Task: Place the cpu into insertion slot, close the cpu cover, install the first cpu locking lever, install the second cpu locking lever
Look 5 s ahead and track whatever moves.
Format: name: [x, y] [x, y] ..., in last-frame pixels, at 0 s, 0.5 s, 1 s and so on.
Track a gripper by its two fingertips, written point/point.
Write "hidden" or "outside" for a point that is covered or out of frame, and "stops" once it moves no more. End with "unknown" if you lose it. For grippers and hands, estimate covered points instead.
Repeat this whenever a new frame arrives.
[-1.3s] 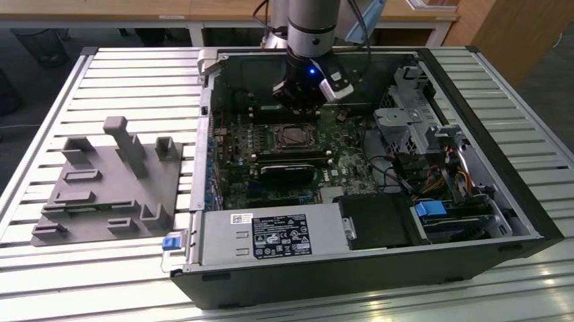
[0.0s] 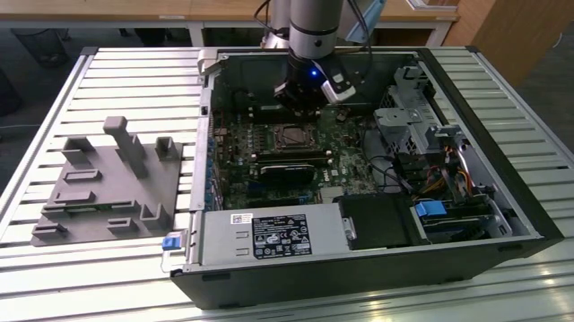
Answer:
gripper: [308, 137]/[308, 137] [309, 138]/[309, 138] [309, 140]/[309, 140] [310, 137]/[309, 137] [310, 132]/[310, 132] [311, 135]/[310, 135] [312, 140]/[312, 140] [312, 139]/[311, 139] [313, 143]/[313, 143] [314, 147]/[313, 147] [314, 149]/[313, 149]

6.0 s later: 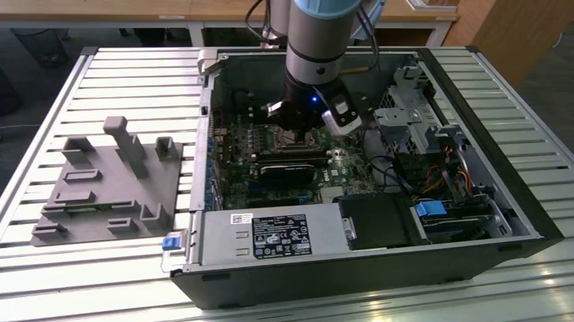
gripper: [306, 156]/[306, 156] [298, 157]/[297, 157] [294, 158]/[294, 158] [294, 162]/[293, 162] [293, 164]/[293, 164] [291, 164]/[290, 164] [289, 166]/[289, 166] [288, 167]/[288, 167] [286, 170]/[286, 170] stops

